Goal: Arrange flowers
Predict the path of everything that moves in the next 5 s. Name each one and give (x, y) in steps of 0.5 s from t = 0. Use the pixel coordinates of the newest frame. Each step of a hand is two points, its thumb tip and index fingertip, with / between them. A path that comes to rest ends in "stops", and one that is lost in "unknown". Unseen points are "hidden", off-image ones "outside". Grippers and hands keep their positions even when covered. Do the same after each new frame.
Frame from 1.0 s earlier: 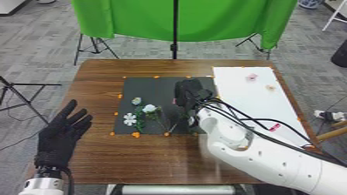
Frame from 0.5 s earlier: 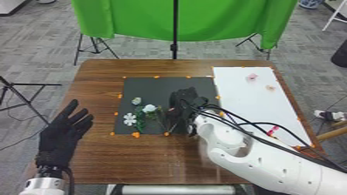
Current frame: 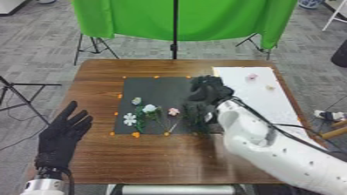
peach flower head: (270, 88) hidden hidden hidden (201, 87) (194, 101) (192, 105) stops
left robot hand: (74, 103)/(85, 112) (77, 102)/(88, 112) (79, 101)/(91, 111) (78, 101)/(89, 110) (77, 101)/(89, 110) (78, 102)/(89, 111) (79, 103)/(90, 112) (79, 103)/(90, 112) (78, 102)/(89, 112) (78, 99)/(89, 108) (79, 97)/(90, 106)
right robot hand: (190, 99)/(192, 87) (224, 97)/(226, 88) (258, 96)/(260, 89) (263, 91)/(263, 87) (226, 90)/(224, 85) (196, 103)/(194, 98) (195, 103)/(195, 92) (225, 90)/(229, 77) (252, 76)/(260, 63) (248, 83)/(253, 76) (251, 85)/(252, 78)

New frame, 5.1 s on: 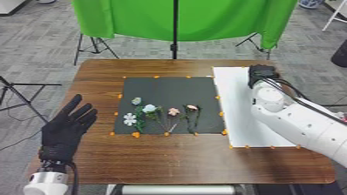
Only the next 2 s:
pale pink flower head: hidden (240, 83) (203, 109) (203, 111) (203, 113)
right robot hand: (251, 85)/(252, 78) (241, 87)/(239, 82) (204, 112)/(203, 106) (204, 109)/(205, 100) (204, 106)/(207, 95)

